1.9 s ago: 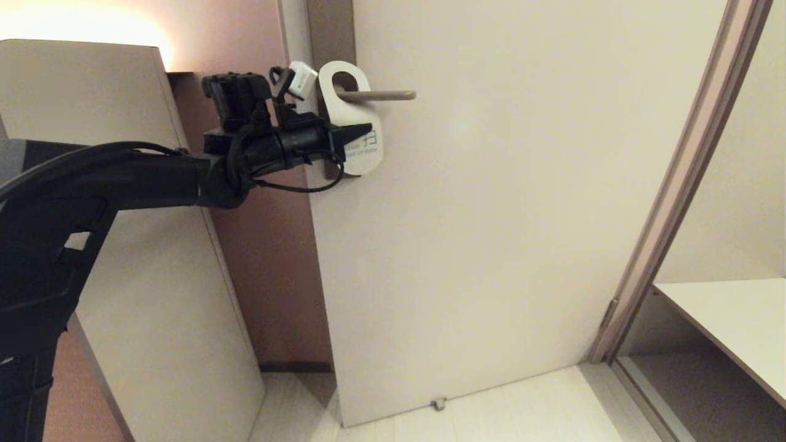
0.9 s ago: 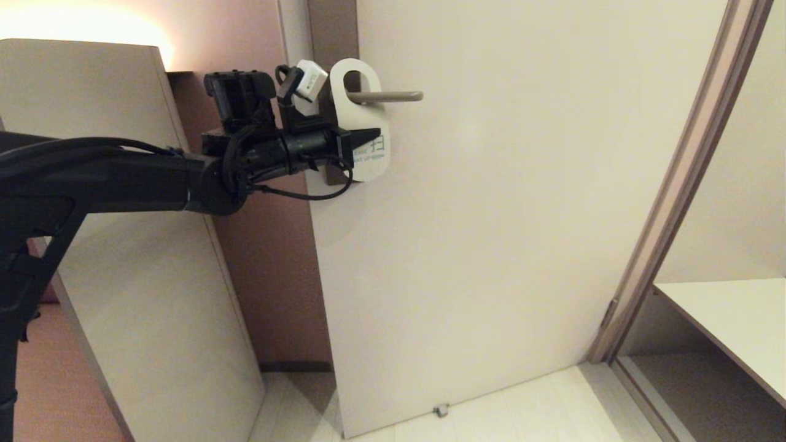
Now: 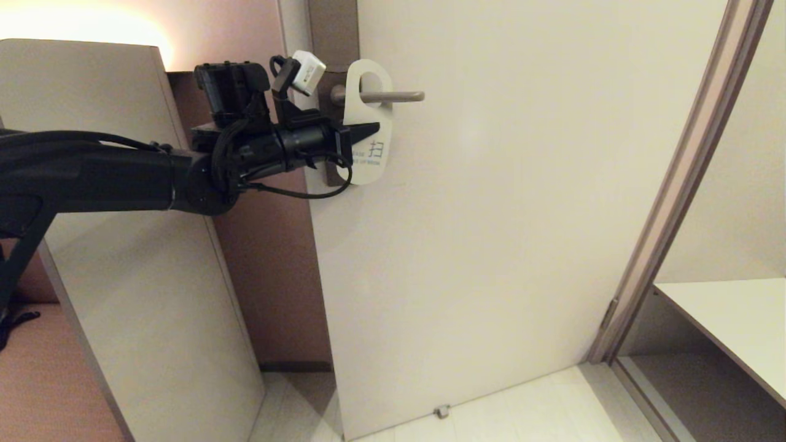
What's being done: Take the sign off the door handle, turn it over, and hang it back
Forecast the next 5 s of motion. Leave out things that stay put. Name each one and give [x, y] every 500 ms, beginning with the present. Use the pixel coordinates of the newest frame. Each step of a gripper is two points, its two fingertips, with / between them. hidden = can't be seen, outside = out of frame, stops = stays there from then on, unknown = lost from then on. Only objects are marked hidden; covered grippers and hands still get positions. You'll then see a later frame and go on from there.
white door hanger sign: [367, 123] [376, 126] [380, 132] [385, 132] [390, 128] [394, 124] [399, 127] [404, 129] [408, 130] stops
robot's left gripper: [379, 128]/[380, 128] [384, 132]/[386, 133] [384, 140]/[385, 141] [390, 135]/[391, 136] [399, 135]/[401, 135] [401, 128]/[402, 129] [403, 134]/[404, 134] [414, 137]/[415, 138] [419, 139]/[421, 140] [421, 142]/[422, 142] [425, 142]/[426, 142]

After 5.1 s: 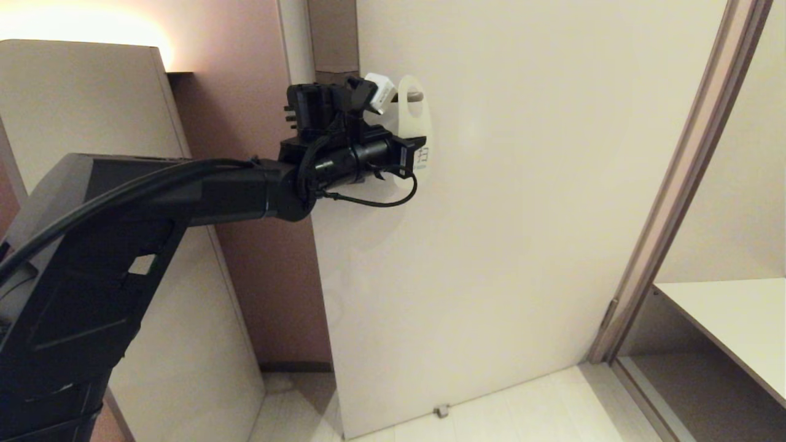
white door hanger sign: [413, 131] [425, 128] [428, 121] [443, 116] [463, 138] [472, 162] [479, 185] [485, 208] [484, 215] [482, 214] [479, 201]
robot's left gripper: [425, 141]/[427, 142] [428, 137]/[429, 138] [431, 133]/[432, 134] [449, 128]/[450, 129] [470, 151]/[471, 152] [473, 190]/[474, 191] [475, 213]/[476, 214] [492, 227]/[493, 228] [492, 236]/[494, 237] [488, 231]/[489, 232] [487, 216]/[488, 217]
robot's right gripper: outside outside outside outside outside outside outside outside outside [686, 278]/[687, 277] [586, 250]/[587, 249]

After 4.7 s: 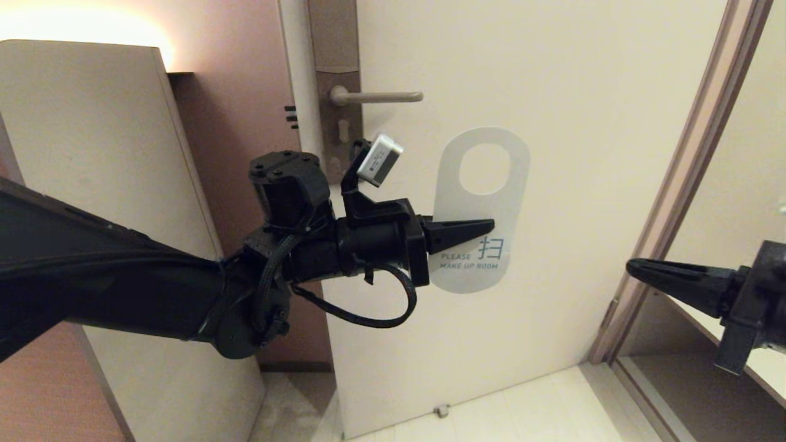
white door hanger sign: [480, 210] [478, 194] [474, 190] [474, 194] [472, 199] [473, 198] [479, 195] [482, 199] [484, 207] [486, 210] [489, 212]
robot's left gripper: [487, 226]/[488, 227] [486, 210]/[487, 211] [483, 208]/[485, 208] [483, 212]/[484, 213] [480, 216]/[481, 217] [482, 217]/[483, 218] [493, 207]/[494, 208] [492, 221]/[494, 222] [496, 226]/[498, 227] stops
robot's right gripper: [627, 260]/[628, 259] [564, 261]/[565, 260] [537, 285]/[553, 267] [513, 278]/[545, 246] [484, 283]/[516, 238] [461, 302]/[490, 242] [455, 305]/[485, 242] [455, 307]/[484, 243] [456, 306]/[484, 242] [455, 305]/[484, 239] [456, 302]/[480, 244]

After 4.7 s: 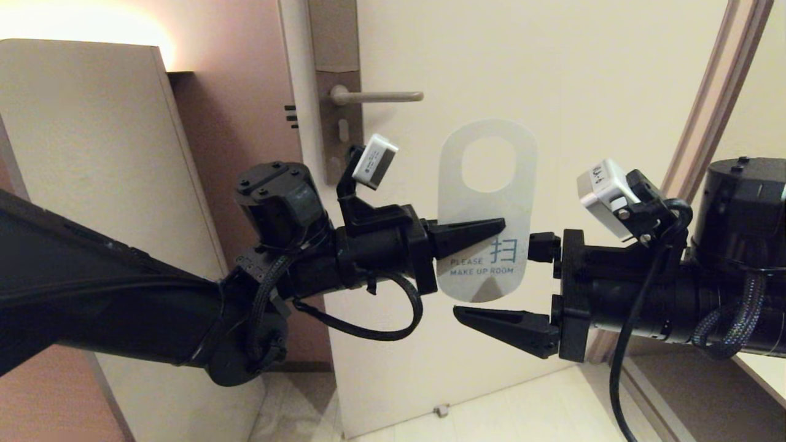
white door hanger sign: [486, 210] [490, 214] [494, 217] [493, 219] [488, 222] [484, 226] [480, 231] [480, 231] [478, 224] [479, 218] [482, 215]
robot's left gripper: [498, 227]/[500, 228] [498, 226]/[499, 227] [498, 229]/[499, 230] [498, 231]/[499, 232] [488, 231]/[504, 243] [471, 229]/[502, 253] [436, 238]/[468, 266] [383, 241]/[411, 268] [331, 233]/[363, 258] [306, 230]/[307, 230] [208, 243]/[209, 244]
robot's right gripper: [454, 307]/[482, 240] [460, 293]/[477, 251] [468, 275]/[469, 273] [468, 277]/[468, 275] [468, 281]/[468, 279] [469, 285]/[469, 283] [469, 287]/[470, 285] [470, 291]/[471, 289] [464, 276]/[465, 274] [468, 267]/[469, 266] [472, 265]/[473, 263]

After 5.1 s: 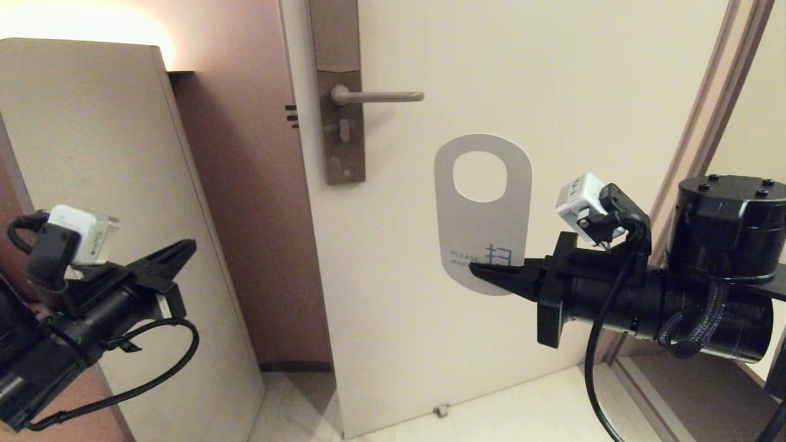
white door hanger sign: [483, 215] [493, 202] [501, 189] [503, 181] [498, 176] [495, 154] [483, 130] [469, 124] [460, 125] stops
robot's left gripper: [192, 248]/[194, 249] [99, 299]/[101, 299] [29, 372]/[31, 372] outside outside outside outside outside outside stops
robot's right gripper: [472, 263]/[473, 262] [480, 254]/[481, 253] [485, 232]/[486, 231] [486, 229]/[487, 228] [481, 224]/[482, 223] [478, 214]/[479, 213] [465, 176]/[466, 176] [452, 165]/[453, 164] [448, 164]/[449, 163] [442, 161]/[444, 160] [453, 161]/[454, 161]

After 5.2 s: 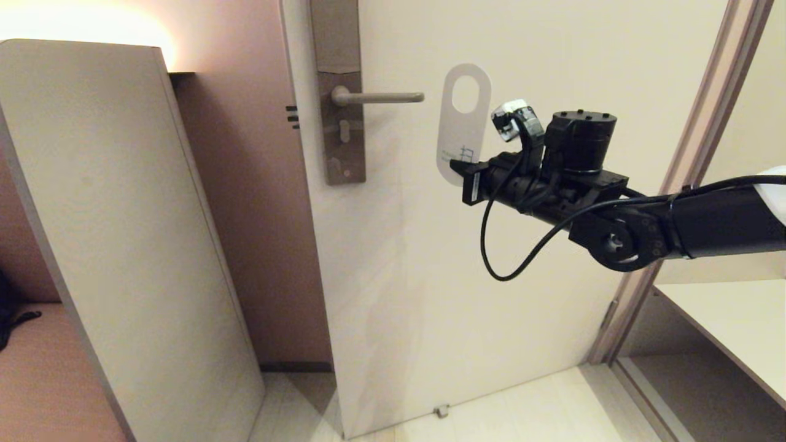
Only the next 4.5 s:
white door hanger sign: [463, 125] [461, 147] [458, 135] [447, 123] [432, 122] [417, 128] [405, 131] [396, 129] [388, 129] [378, 134]
robot's right gripper: [453, 159]/[454, 159] [456, 176]/[457, 176] [454, 165]/[455, 165] [448, 150]/[449, 149] [430, 153]/[431, 153] [417, 158]/[419, 158] [403, 161]/[405, 160] [395, 160]/[397, 159] [389, 159]/[391, 158] [381, 165]/[383, 165]

